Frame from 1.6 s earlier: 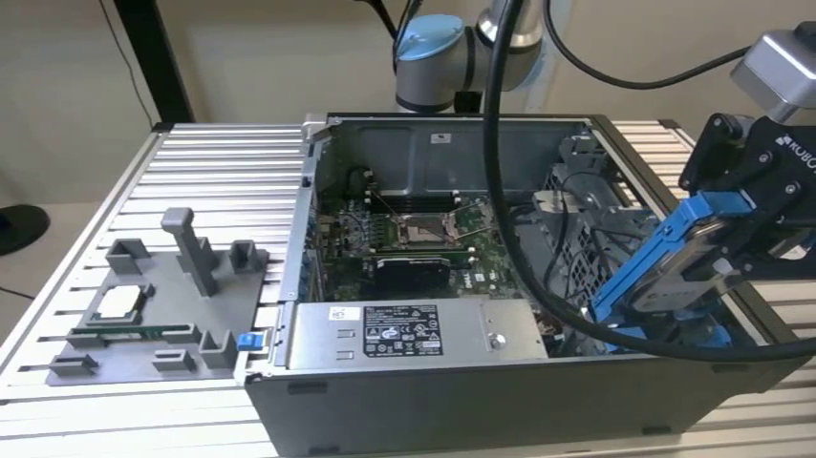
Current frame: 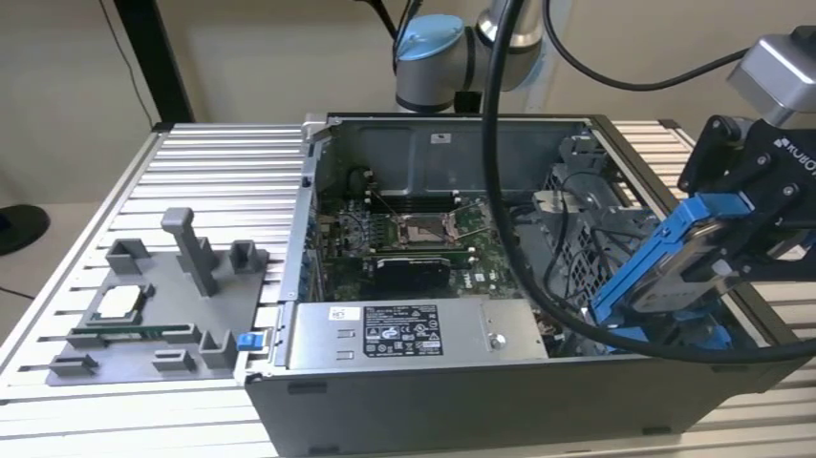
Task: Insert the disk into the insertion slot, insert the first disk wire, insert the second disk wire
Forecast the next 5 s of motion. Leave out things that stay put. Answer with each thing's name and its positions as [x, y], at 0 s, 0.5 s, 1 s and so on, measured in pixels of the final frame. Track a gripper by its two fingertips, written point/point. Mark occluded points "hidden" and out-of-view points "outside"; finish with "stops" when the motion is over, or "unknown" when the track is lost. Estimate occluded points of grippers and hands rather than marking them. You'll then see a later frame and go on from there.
hard disk in blue caddy: [668, 267] [666, 268] [665, 269] [663, 270] [661, 271] [658, 272] [655, 274] [658, 268] [663, 258] [667, 251] [667, 251]
gripper: [683, 262]/[683, 262] [682, 263]/[682, 263] [682, 263]/[682, 263] [677, 264]/[677, 264] [673, 269]/[673, 269] [668, 275]/[668, 275] [668, 275]/[668, 275] [672, 268]/[672, 268] [680, 255]/[680, 255] [686, 246]/[686, 246] [686, 246]/[686, 246]

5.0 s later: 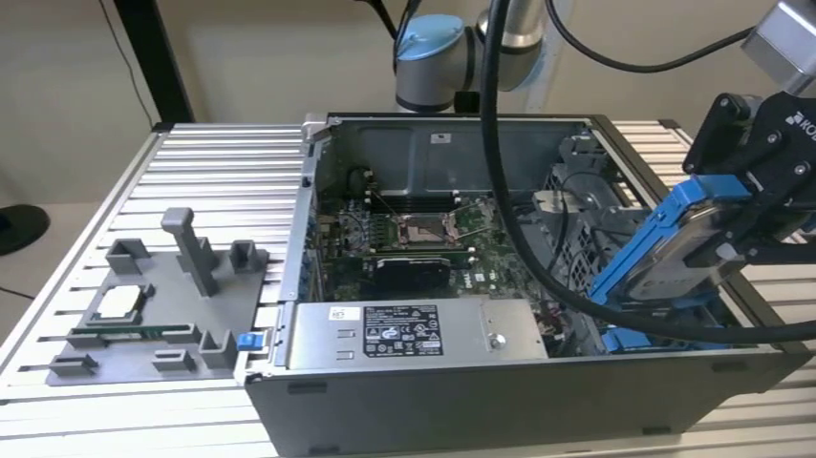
hard disk in blue caddy: [667, 251] [669, 253] [670, 256] [669, 261] [669, 265] [668, 269] [667, 274] [667, 276] [665, 279] [654, 286] [647, 292]
gripper: [686, 246]/[686, 246] [688, 247]/[688, 247] [689, 251]/[689, 251] [689, 257]/[689, 257] [689, 263]/[689, 263] [685, 270]/[685, 270] [680, 274]/[680, 274] [686, 274]/[686, 274] [687, 275]/[687, 275] [671, 282]/[671, 282] [663, 288]/[663, 288]

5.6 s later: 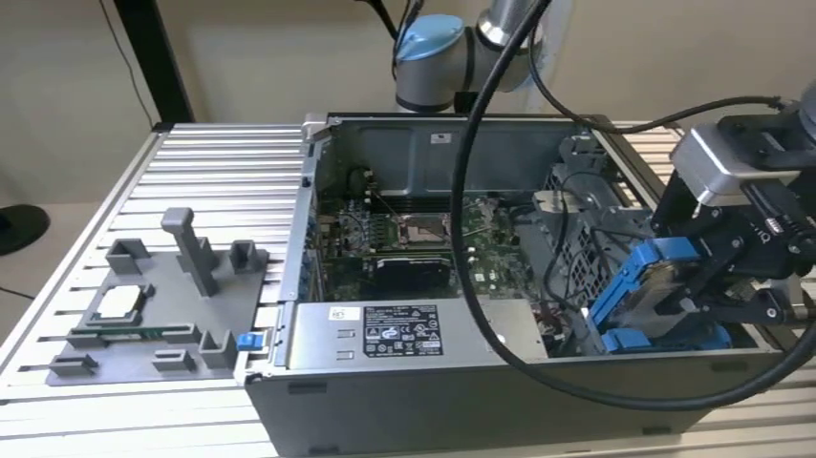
hard disk in blue caddy: [644, 296] [644, 299] [645, 301] [645, 304] [638, 316] [632, 326] stops
gripper: [658, 294]/[658, 294] [659, 300]/[659, 300] [647, 250]/[695, 338] [654, 238]/[704, 328] [665, 220]/[719, 311] [671, 206]/[727, 297] [651, 201]/[702, 288] [647, 198]/[700, 281] [645, 197]/[699, 279] [638, 194]/[691, 272] [638, 194]/[691, 272]

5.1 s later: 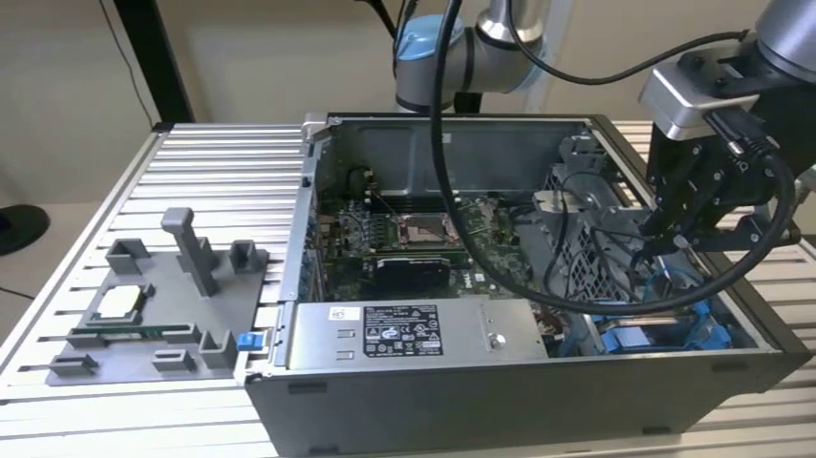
gripper: [638, 194]/[691, 272] [636, 196]/[689, 274] [636, 197]/[688, 275] [652, 243]/[652, 243] [651, 244]/[651, 244] [653, 245]/[653, 245] [661, 249]/[661, 249] [670, 254]/[670, 254] [679, 265]/[679, 265] [689, 279]/[689, 279] [699, 293]/[699, 293]

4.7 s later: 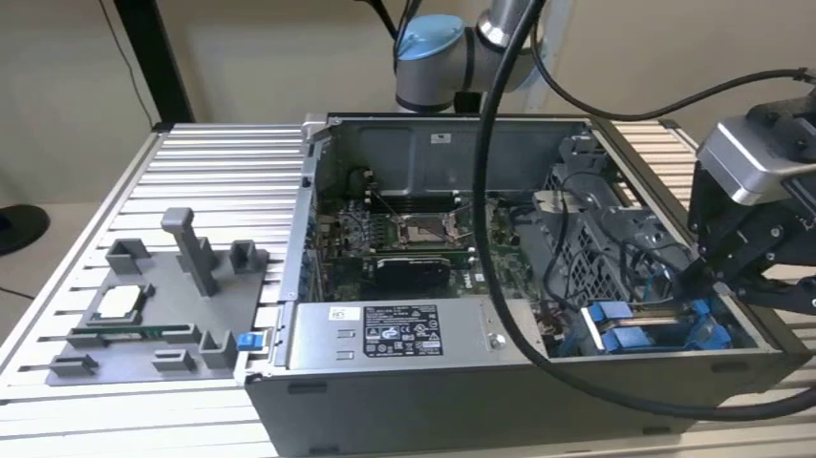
gripper: [693, 285]/[693, 285] [701, 297]/[701, 297] [699, 301]/[699, 301] [697, 304]/[697, 304] [694, 304]/[694, 304] [694, 302]/[694, 302] [694, 302]/[694, 302] [694, 302]/[694, 302] [699, 301]/[699, 301] stops

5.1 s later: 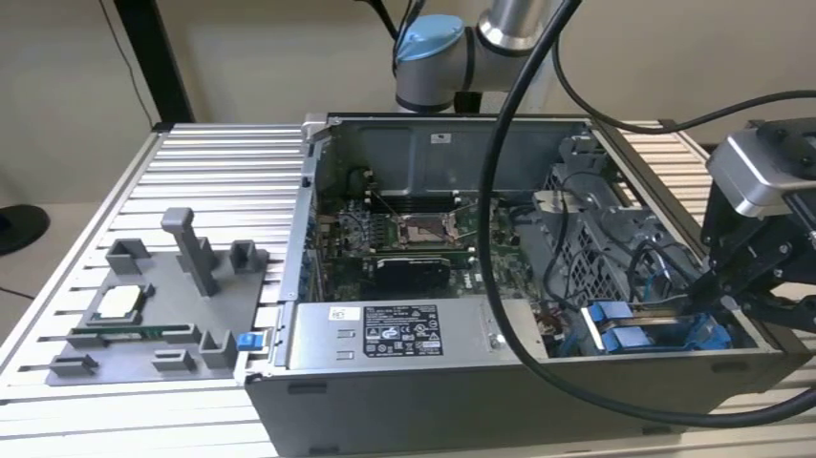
gripper: [703, 298]/[703, 298] [703, 298]/[703, 298] [700, 295]/[700, 295] [697, 291]/[697, 291] [689, 289]/[689, 289] [681, 289]/[681, 289] [675, 289]/[675, 289] [672, 290]/[672, 290] [669, 289]/[669, 289] [677, 290]/[677, 290] [677, 292]/[677, 292]

